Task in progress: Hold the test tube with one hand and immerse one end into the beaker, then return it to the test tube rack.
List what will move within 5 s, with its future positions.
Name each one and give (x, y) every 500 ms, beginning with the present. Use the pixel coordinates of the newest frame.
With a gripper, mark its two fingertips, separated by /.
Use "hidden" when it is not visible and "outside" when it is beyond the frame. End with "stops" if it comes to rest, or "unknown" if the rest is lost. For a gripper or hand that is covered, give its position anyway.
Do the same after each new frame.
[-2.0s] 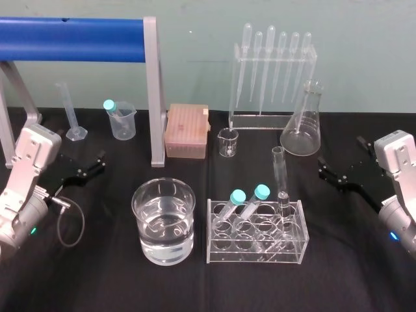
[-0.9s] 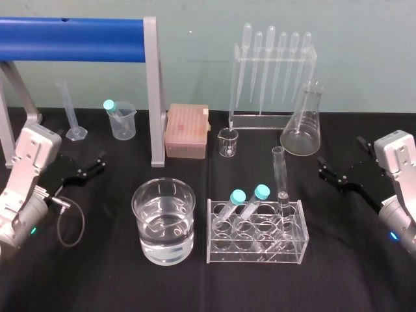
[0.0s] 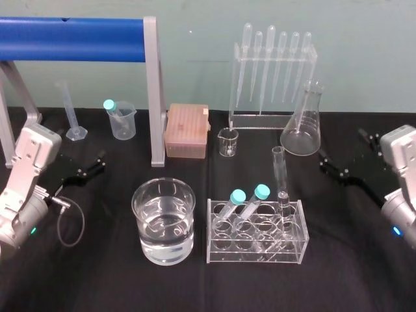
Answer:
glass test tube: (283, 196) (283, 196) (283, 196) (283, 196) (283, 196) (283, 196) (283, 196) (283, 196) (284, 196) (284, 194) (286, 189)
robot's right gripper: (320, 151)/(357, 133) (307, 114)/(344, 93) (273, 141)/(299, 109) (270, 161)/(295, 132) (264, 170)/(287, 141) (260, 171)/(284, 143) (261, 170)/(284, 143) (261, 169)/(284, 143) (266, 163)/(278, 148) (271, 159)/(277, 152) (272, 158)/(277, 151)

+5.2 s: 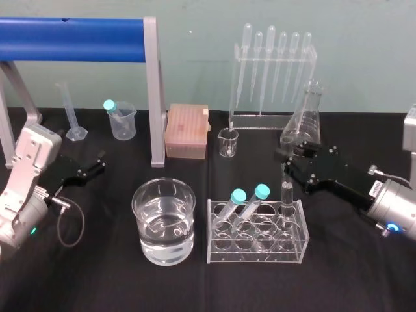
glass test tube: (287, 185) (300, 151) (296, 136) (298, 135) (298, 135) (298, 135) (297, 134) (269, 120) (220, 124) (168, 146) (156, 157)
robot's right gripper: (275, 149)/(281, 143) (294, 113)/(300, 106) (294, 95)/(300, 89) (291, 98)/(297, 92) (291, 98)/(298, 91) (291, 98)/(298, 92) (291, 98)/(298, 92) (274, 79)/(279, 72) (200, 90)/(204, 81) (155, 112)/(157, 101) (138, 127)/(140, 117)

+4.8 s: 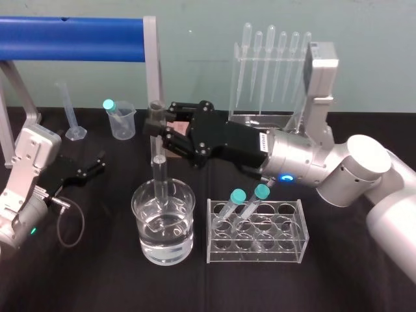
glass test tube: (159, 153) (152, 163) (156, 177) (157, 181) stops
robot's right gripper: (144, 122)/(146, 111) (133, 133)/(136, 123) (134, 149)/(137, 140) (135, 157)/(138, 148) stops

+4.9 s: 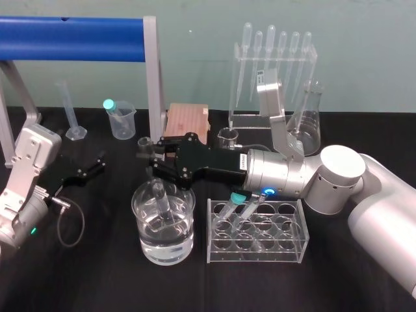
glass test tube: (157, 181) (157, 181) (159, 181) (159, 181) (159, 181) (159, 181) (158, 181) (157, 181) (157, 181) (156, 165) (198, 102)
robot's right gripper: (136, 156)/(139, 147) (136, 156)/(139, 147) (136, 156)/(139, 147) (136, 156)/(139, 147) (136, 156)/(139, 147) (136, 156)/(139, 147) (136, 156)/(139, 147) (136, 156)/(139, 147) (136, 156)/(139, 147) (137, 139)/(140, 129) (187, 58)/(190, 48)

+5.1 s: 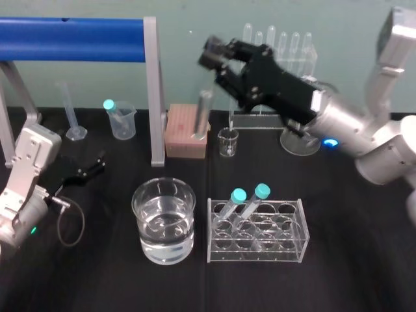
glass test tube: (207, 89) (280, 104) (307, 133) (302, 150) (296, 162) (291, 170) (288, 181) (288, 187) (287, 190) (285, 193) (284, 196)
robot's right gripper: (202, 52)/(206, 42) (277, 66)/(284, 58) (303, 94)/(310, 87) (298, 114)/(304, 108) (289, 125)/(295, 118) (283, 132)/(289, 126) (281, 147)/(286, 141) (278, 153)/(283, 147) (278, 152)/(283, 147) (273, 155)/(285, 141) (270, 160)/(290, 138)

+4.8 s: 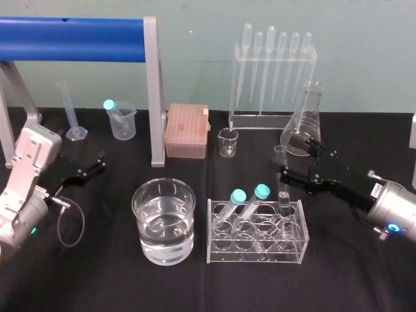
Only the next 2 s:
robot's right gripper: (270, 158)/(288, 139) (270, 160)/(290, 138) (305, 72)/(337, 50) (310, 120)/(341, 110) (304, 138)/(332, 130)

